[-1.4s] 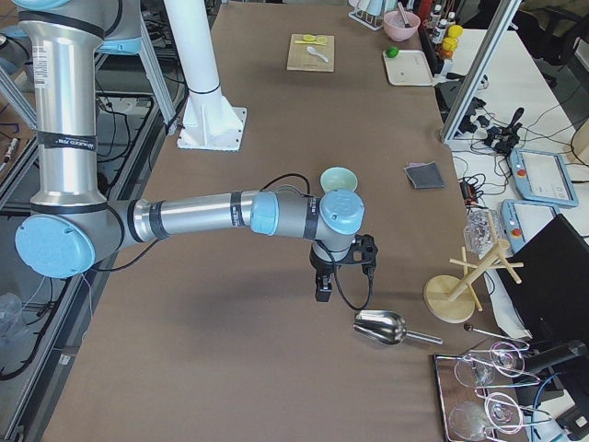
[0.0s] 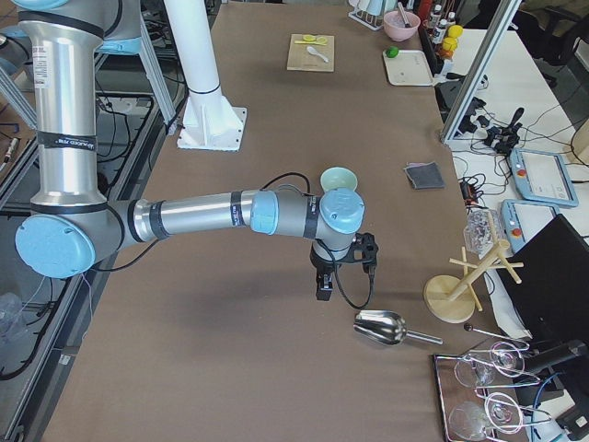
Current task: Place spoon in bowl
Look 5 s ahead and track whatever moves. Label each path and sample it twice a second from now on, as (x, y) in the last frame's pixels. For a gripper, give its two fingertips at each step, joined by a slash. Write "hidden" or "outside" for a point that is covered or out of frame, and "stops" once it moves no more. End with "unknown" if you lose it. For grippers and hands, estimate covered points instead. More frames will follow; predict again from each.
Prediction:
light green bowl: (339, 181) (339, 181) (339, 181) (339, 181) (339, 181) (338, 183) (338, 185) (338, 185) (339, 184) (339, 173) (338, 147)
robot's left gripper: outside outside outside outside outside outside/(343, 1) (345, 5)/(343, 11) stops
robot's right gripper: (320, 261)/(320, 293) (320, 262)/(320, 294) (321, 260)/(321, 292) (326, 254)/(329, 286) (334, 238)/(341, 268) (340, 209)/(350, 235) (347, 176)/(354, 199) (340, 178)/(345, 199) (335, 185)/(339, 205) (336, 190)/(337, 196) (344, 161)/(344, 162)

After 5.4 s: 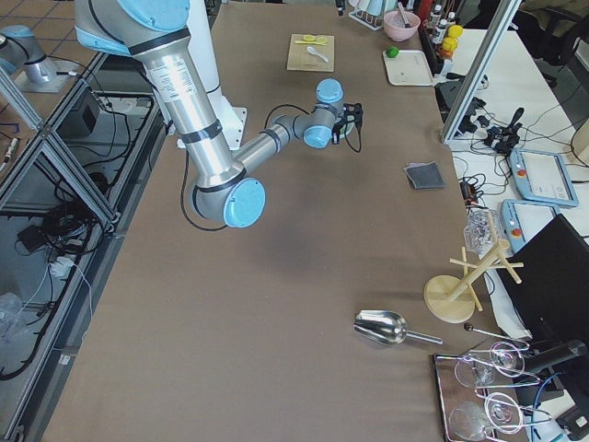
robot's left gripper: (344, 8)/(341, 13) (345, 9)/(342, 15) (346, 10)/(343, 15) (344, 22)/(339, 26) (338, 36)/(330, 42) (334, 40)/(324, 46) (330, 47)/(320, 52) (329, 47)/(319, 52) (328, 50)/(317, 55) (324, 54)/(319, 56) (319, 54)/(318, 54)
robot's right gripper: (336, 137)/(337, 138) (333, 135)/(333, 136) (333, 130)/(333, 132) (338, 119)/(338, 133) (346, 121)/(347, 141) (348, 135)/(350, 156) (350, 140)/(352, 161) (351, 141)/(353, 161) (351, 139)/(353, 159) (348, 138)/(350, 158) (346, 137)/(348, 157)

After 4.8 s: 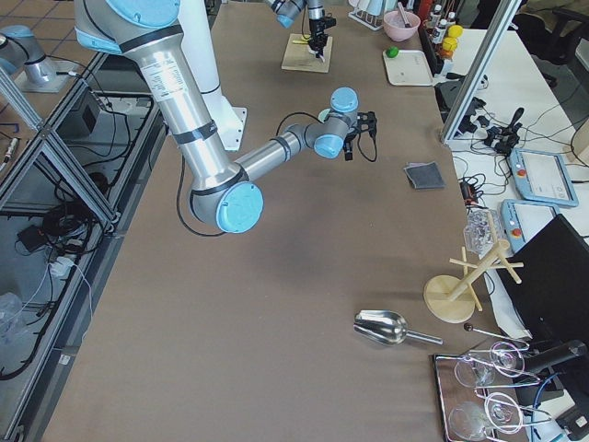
white spoon: (316, 53) (320, 53) (326, 54) (337, 69) (347, 83) (343, 97) (340, 111) (340, 121) stops
robot's left gripper: (320, 54)/(318, 55) (319, 53)/(318, 53) (330, 55)/(330, 56) (350, 64)/(350, 64) (354, 86)/(354, 87) (353, 106)/(353, 107) (350, 111)/(350, 112) (346, 110)/(345, 114) (353, 76)/(351, 84) (361, 39)/(357, 47) (355, 12)/(352, 19)
robot's right gripper: (346, 137)/(348, 157) (345, 136)/(347, 157) (344, 135)/(347, 156) (344, 136)/(347, 156) (347, 137)/(349, 158) (351, 147)/(354, 169) (351, 149)/(354, 171) (353, 149)/(356, 171) (362, 156)/(366, 179) (356, 183)/(360, 209) (345, 189)/(349, 215)

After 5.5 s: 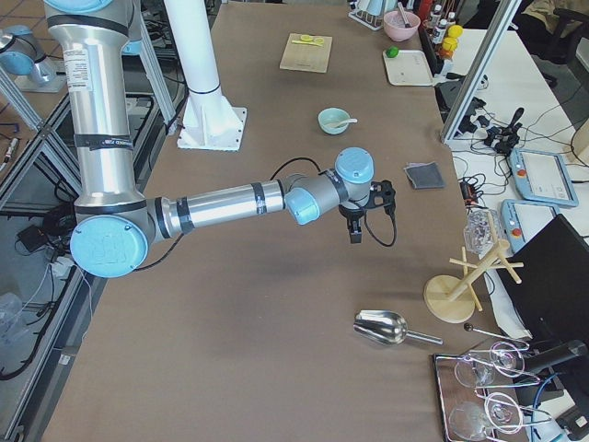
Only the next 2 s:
robot's left gripper: outside/(354, 7) outside outside stops
robot's right gripper: (350, 210)/(354, 237) (351, 246)/(355, 275) (337, 278)/(338, 309) (332, 276)/(331, 307) (334, 274)/(334, 305)

